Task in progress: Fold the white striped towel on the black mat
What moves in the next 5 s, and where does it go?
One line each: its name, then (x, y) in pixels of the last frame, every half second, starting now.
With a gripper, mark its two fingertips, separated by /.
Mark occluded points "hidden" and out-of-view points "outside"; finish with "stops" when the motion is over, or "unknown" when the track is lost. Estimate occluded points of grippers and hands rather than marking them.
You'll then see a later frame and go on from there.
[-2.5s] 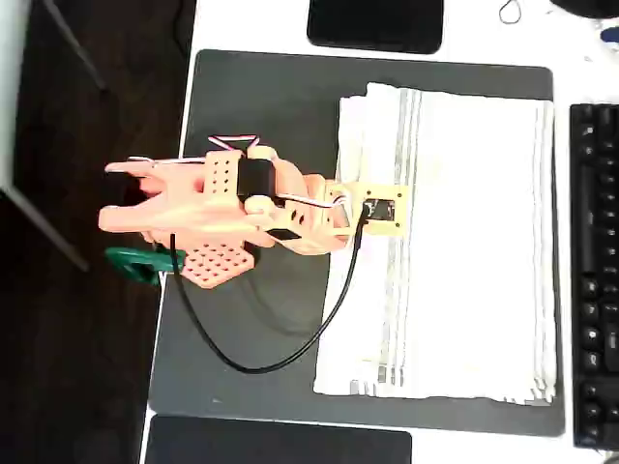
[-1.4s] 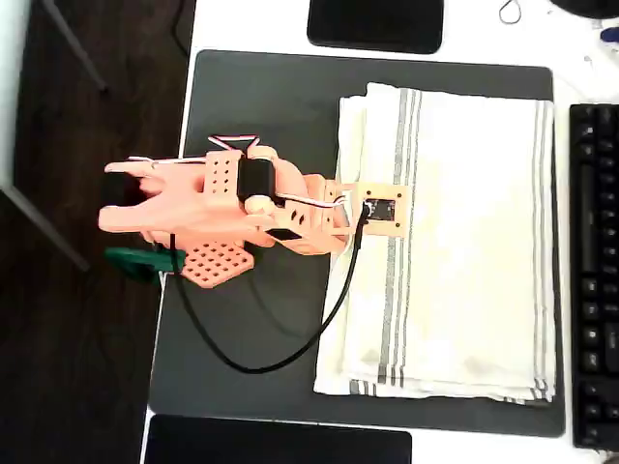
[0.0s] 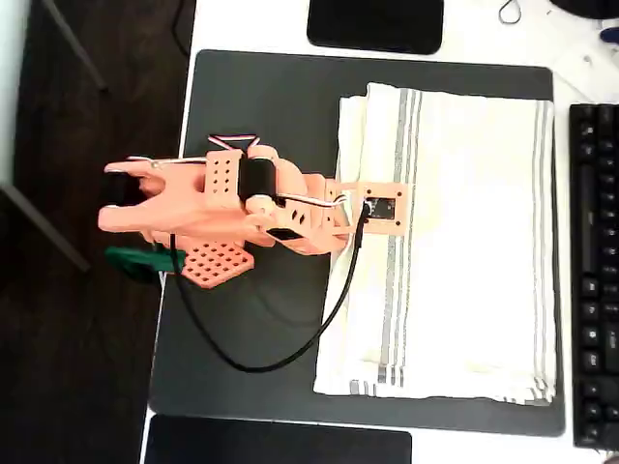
white striped towel: (442, 244) (442, 244) (442, 244) (442, 244) (442, 244) (442, 244) (442, 252) (441, 266) (440, 279) (438, 304) (438, 322)
gripper: (300, 248)/(301, 247) (292, 225)/(292, 225) (323, 175)/(323, 174) (363, 125)/(364, 122) (403, 111)/(406, 91) (409, 130)/(412, 111) (411, 117)/(411, 115) (404, 119)/(404, 117) (389, 210)/(390, 209) (384, 324)/(385, 322) (402, 367)/(403, 365)

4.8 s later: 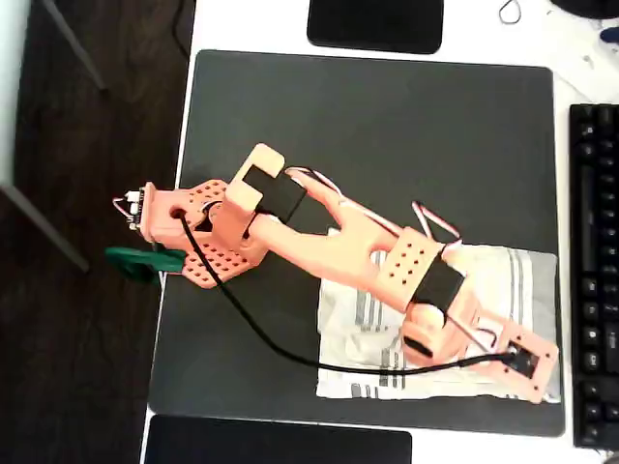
white striped towel: (437, 320) (440, 326) (441, 329) (441, 330) (441, 330) (441, 330) (443, 331) (393, 321) (408, 326) (423, 331) (433, 331)
gripper: (394, 357)/(395, 356) (400, 375)/(410, 355) (335, 340)/(353, 325) (281, 318)/(302, 315) (288, 325)/(311, 324) (291, 331)/(316, 330) (301, 325)/(305, 325) (254, 288)/(256, 288) (275, 293)/(277, 292) (345, 306)/(348, 305) (413, 323)/(422, 321)

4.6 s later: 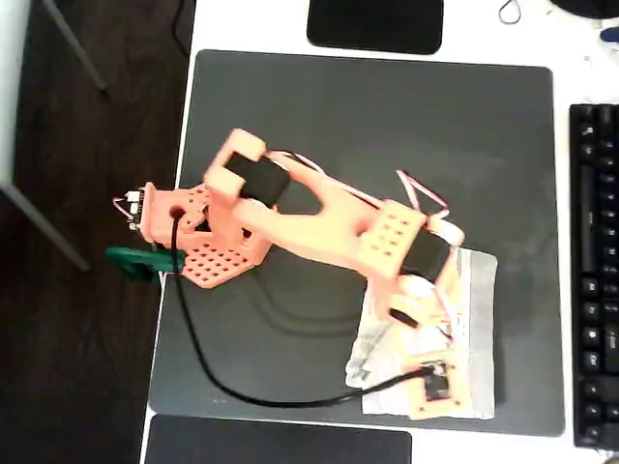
white striped towel: (427, 332) (435, 331) (439, 331) (439, 330) (439, 330) (442, 330) (441, 329) (445, 318) (456, 291) (467, 265) (469, 255)
gripper: (358, 309)/(361, 309) (423, 328)/(441, 324) (435, 332)/(452, 318) (439, 320)/(457, 295) (435, 292)/(435, 292) (447, 297)/(447, 296) (438, 282)/(439, 278) (388, 294)/(394, 266) (421, 281)/(421, 276) (450, 193)/(450, 190) (443, 193)/(443, 182)

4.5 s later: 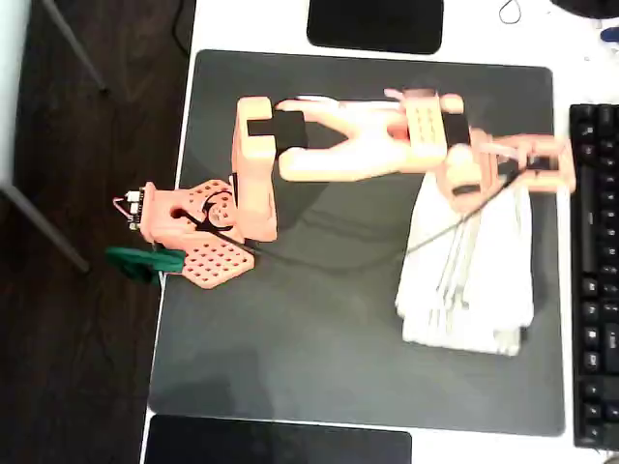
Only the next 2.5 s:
white striped towel: (467, 265) (469, 255) (470, 245) (471, 239) stops
gripper: (450, 193)/(450, 190) (443, 193)/(443, 182) (364, 225)/(364, 225) (335, 235)/(335, 234) (326, 245)/(326, 244) (304, 246)/(305, 246)

